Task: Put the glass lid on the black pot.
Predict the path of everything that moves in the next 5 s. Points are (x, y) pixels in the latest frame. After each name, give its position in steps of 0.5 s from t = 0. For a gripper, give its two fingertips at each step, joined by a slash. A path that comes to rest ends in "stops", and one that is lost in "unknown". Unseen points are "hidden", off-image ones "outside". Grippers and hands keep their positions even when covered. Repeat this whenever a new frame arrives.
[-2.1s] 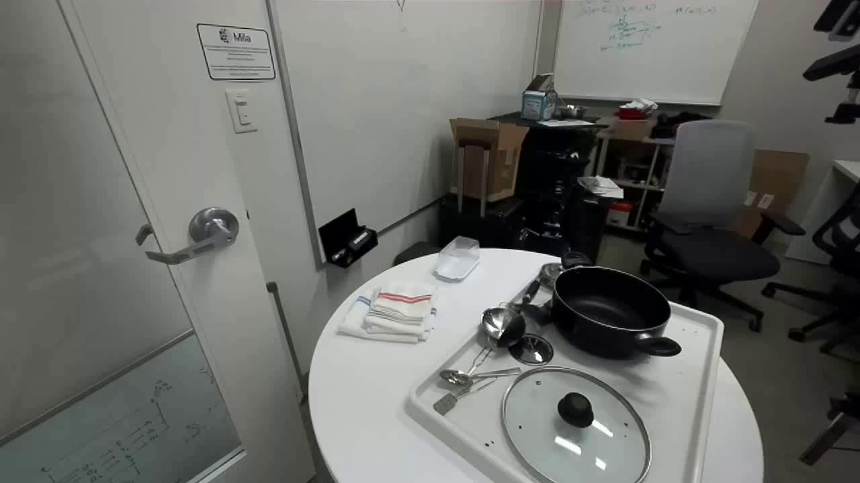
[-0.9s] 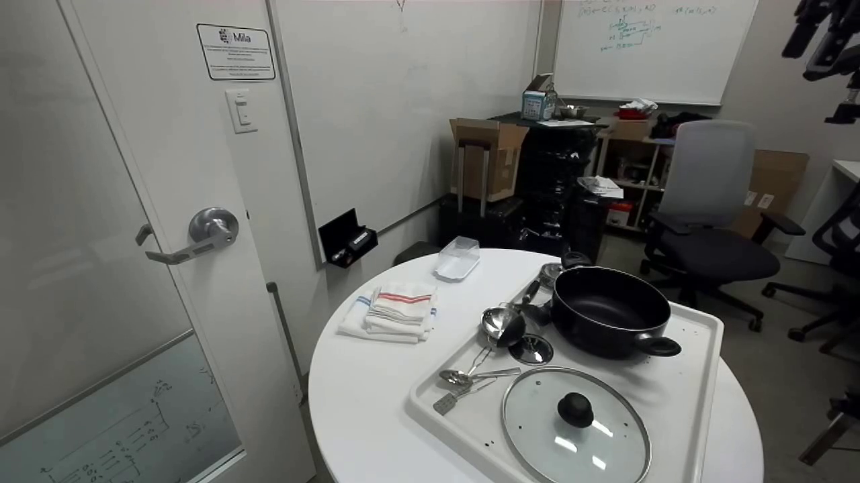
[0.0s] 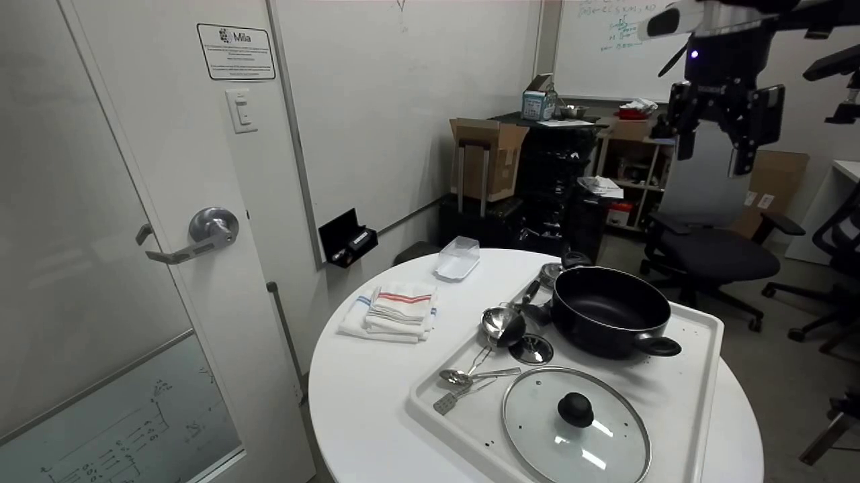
glass lid with black knob: (575, 424) (575, 424) (575, 424) (575, 424) (575, 424) (575, 424) (575, 424) (574, 424) (570, 424) (568, 423) (573, 403)
gripper: (684, 157)/(733, 174) (638, 212)/(686, 233) (593, 260)/(635, 284) (563, 308)/(604, 333) (554, 346)/(596, 371) (561, 371)/(606, 395) (565, 383)/(610, 407) (551, 391)/(597, 415) (554, 396)/(583, 412) (554, 396)/(579, 410) (553, 393)/(578, 407)

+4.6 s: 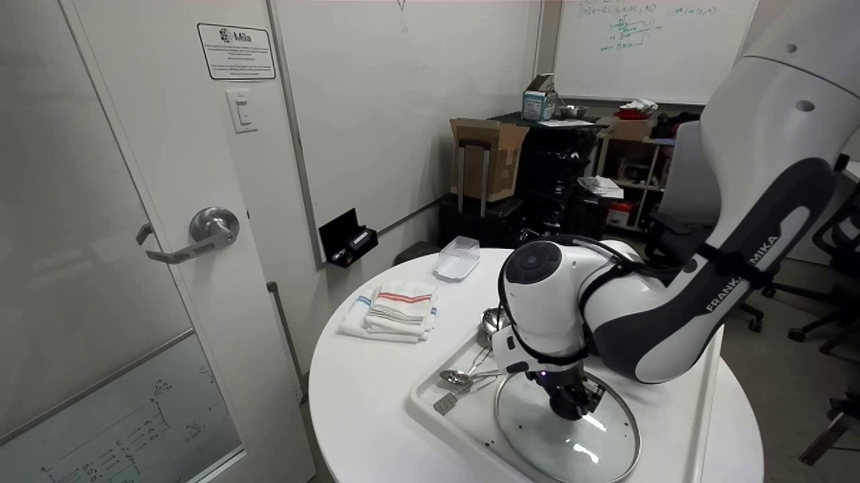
glass lid with black knob: (567, 423) (574, 398) (582, 373) (589, 348) (590, 311) (581, 299) (574, 304) (572, 303) (583, 295) (597, 292) (607, 290)
gripper: (554, 396)/(579, 409) (553, 392)/(579, 406) (563, 366)/(591, 381) (573, 318)/(599, 333) (579, 285)/(597, 299) (577, 273)/(585, 287) (572, 287)/(570, 298) (577, 283)/(568, 291) (590, 277)/(577, 282) (605, 278)/(589, 281) (618, 275)/(600, 277)

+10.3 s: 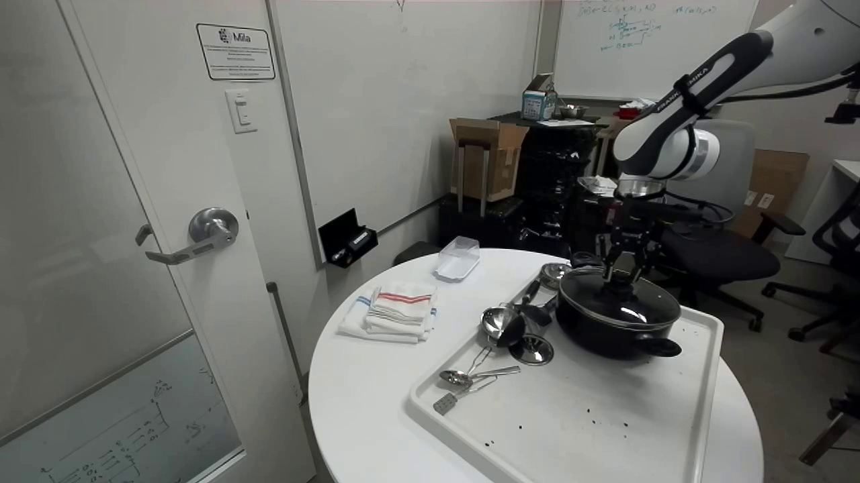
gripper: (631, 286)/(610, 283) (635, 283)/(613, 280) (634, 282)/(613, 279) (635, 281)/(613, 280) (633, 281)/(611, 280) (627, 281)/(606, 279) (626, 278)/(590, 273) (627, 278)/(588, 273) (629, 279)/(590, 275) (637, 271)/(597, 268) (642, 272)/(601, 271)

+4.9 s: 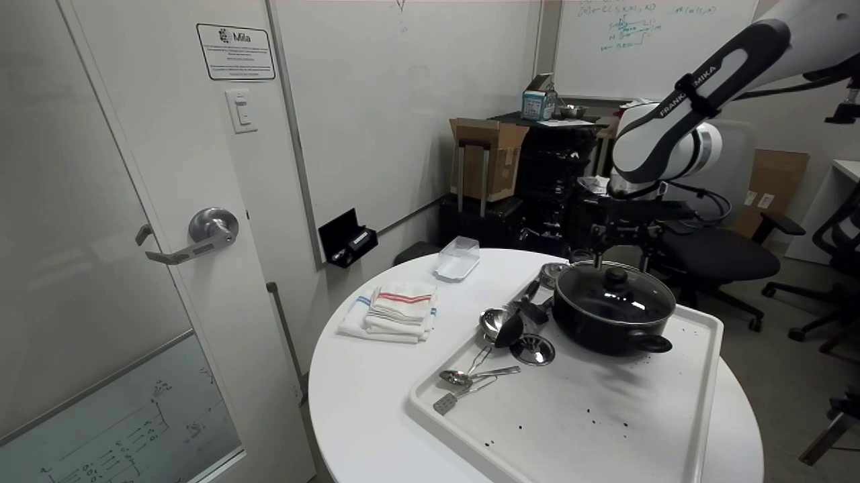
gripper: (641, 272)/(600, 270) (646, 272)/(605, 273) (650, 273)/(608, 274) (650, 273)/(609, 274) (633, 273)/(615, 273) (623, 271)/(622, 271) (631, 270)/(614, 270) (631, 270)/(613, 270) (641, 266)/(604, 266) (644, 269)/(602, 270) (646, 275)/(604, 277)

